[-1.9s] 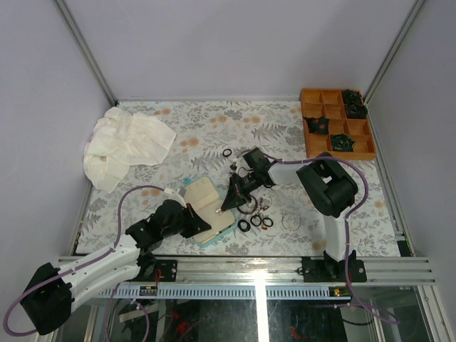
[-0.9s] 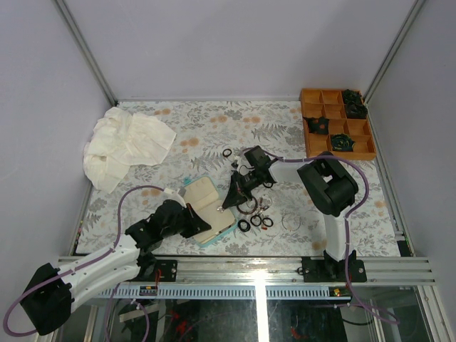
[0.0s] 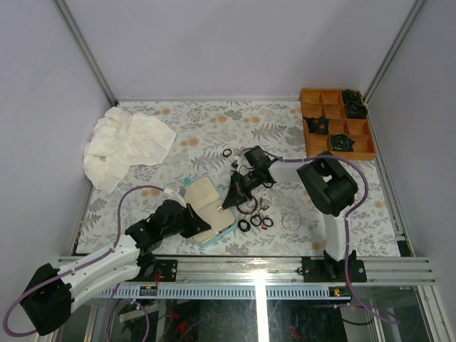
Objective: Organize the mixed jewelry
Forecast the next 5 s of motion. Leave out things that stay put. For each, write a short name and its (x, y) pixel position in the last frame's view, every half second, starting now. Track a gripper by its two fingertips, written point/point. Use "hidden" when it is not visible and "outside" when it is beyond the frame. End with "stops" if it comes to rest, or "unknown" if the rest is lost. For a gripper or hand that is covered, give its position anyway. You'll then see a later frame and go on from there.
robot's right gripper: (223, 207)/(224, 207) (223, 208)/(224, 208) (223, 208)/(224, 208) (223, 209)/(224, 209) (223, 209)/(223, 210) (222, 210)/(226, 213) (221, 197)/(227, 199) (211, 169)/(222, 170) (207, 172)/(217, 173) (204, 174)/(211, 176) (204, 175)/(211, 176)

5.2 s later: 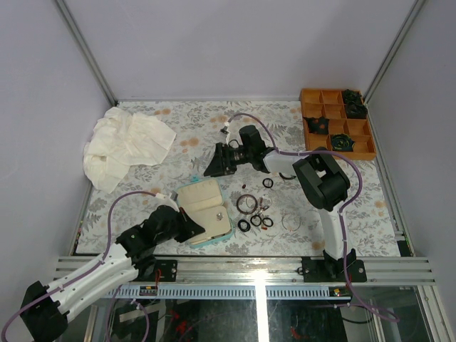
teal jewelry box: (204, 213) (204, 213) (204, 213) (204, 213) (204, 213) (204, 215) (204, 218) (204, 224) (206, 228) stops
robot's left gripper: (204, 229)/(204, 229) (204, 229)/(204, 229) (203, 229)/(203, 229) (203, 229)/(203, 229) (203, 229)/(203, 229) (200, 224)/(200, 224) (196, 213)/(196, 213) (185, 205)/(185, 205) (190, 210)/(190, 210) (197, 221)/(197, 221) (198, 226)/(198, 226)
robot's right gripper: (204, 175)/(211, 176) (204, 175)/(209, 176) (205, 175)/(213, 175) (203, 175)/(209, 177) (206, 175)/(206, 179) (209, 182)/(210, 187) (208, 187)/(209, 191) (209, 204)/(210, 205) (216, 226)/(221, 225) (215, 228)/(223, 224) (218, 225)/(230, 217)

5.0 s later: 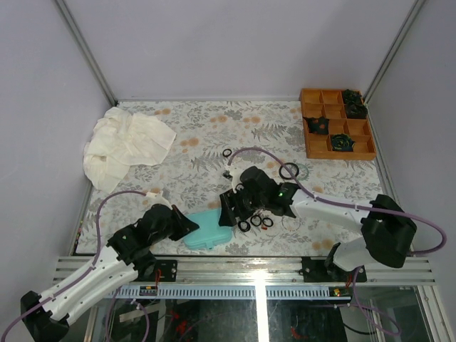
teal jewelry box: (207, 229) (207, 229) (207, 229) (207, 229) (207, 229) (205, 228) (203, 225) (199, 221) (197, 219) (191, 218) (195, 217)
robot's left gripper: (198, 226)/(198, 226) (195, 223)/(198, 221) (184, 224)/(191, 217) (178, 228)/(187, 219) (184, 228)/(188, 223) (182, 224)/(185, 221) (181, 218)/(184, 215) (177, 214)/(181, 211) (174, 212)/(178, 208) (169, 214)/(174, 210) (169, 222)/(178, 215)
robot's right gripper: (219, 224)/(231, 216) (228, 227)/(243, 219) (218, 227)/(234, 220) (216, 227)/(231, 220) (220, 229)/(229, 225) (220, 231)/(228, 228) (217, 231)/(226, 227) (213, 229)/(222, 225) (210, 226)/(219, 222) (204, 222)/(213, 218) (197, 212)/(210, 206)

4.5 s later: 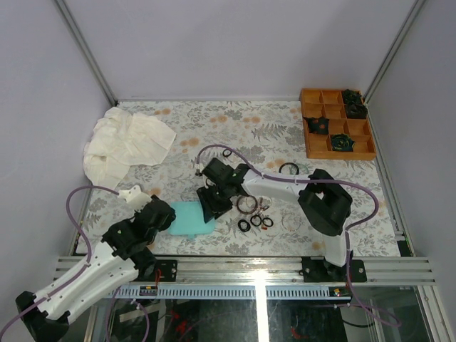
teal jewelry box: (190, 218) (195, 217) (202, 219) (200, 217) (203, 211) (206, 205) (206, 204) (204, 206) (206, 206) stops
robot's left gripper: (169, 215)/(174, 211) (169, 222)/(178, 215) (178, 217)/(187, 210) (179, 214)/(185, 210) (181, 205)/(186, 201) (183, 197)/(188, 193) (186, 189)/(190, 186) (185, 189)/(186, 187) (193, 212)/(193, 212) stops
robot's right gripper: (204, 222)/(213, 218) (198, 212)/(211, 206) (213, 223)/(225, 215) (211, 222)/(223, 215) (208, 216)/(225, 204) (211, 204)/(229, 191) (207, 189)/(222, 178) (212, 203)/(224, 194) (219, 204)/(230, 200) (216, 202)/(233, 192) (209, 206)/(223, 196)

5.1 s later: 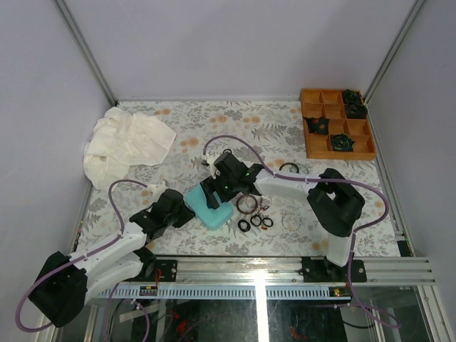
robot's left gripper: (195, 213)/(195, 213) (194, 215)/(194, 215) (193, 213)/(193, 213) (187, 212)/(187, 212) (189, 215)/(189, 215) (191, 202)/(191, 202) (189, 199)/(189, 199) (188, 210)/(188, 210) (188, 210)/(188, 210) (184, 207)/(184, 207) (184, 205)/(184, 205)
robot's right gripper: (208, 206)/(222, 196) (206, 205)/(219, 197) (205, 203)/(218, 195) (201, 204)/(214, 197) (203, 201)/(215, 195) (210, 197)/(222, 191) (211, 198)/(228, 187) (210, 196)/(220, 190) (207, 194)/(217, 191) stops

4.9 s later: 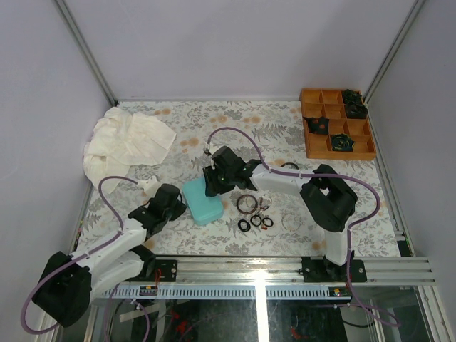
teal jewelry box: (203, 201) (202, 201) (202, 202) (201, 202) (200, 203) (200, 203) (200, 201) (199, 197) (199, 193) stops
robot's left gripper: (184, 205)/(184, 205) (186, 204)/(186, 204) (181, 203)/(181, 203) (181, 209)/(181, 209) (184, 213)/(184, 213) (185, 212)/(185, 212) (184, 208)/(184, 208) (185, 205)/(185, 205) (185, 200)/(185, 200) (185, 195)/(185, 195) (180, 195)/(184, 192)
robot's right gripper: (206, 194)/(215, 191) (206, 194)/(215, 191) (206, 195)/(215, 192) (205, 196)/(214, 192) (205, 196)/(213, 192) (205, 196)/(213, 193) (205, 196)/(214, 192) (202, 193)/(212, 189) (199, 188)/(208, 183) (198, 183)/(207, 177) (200, 193)/(216, 180)

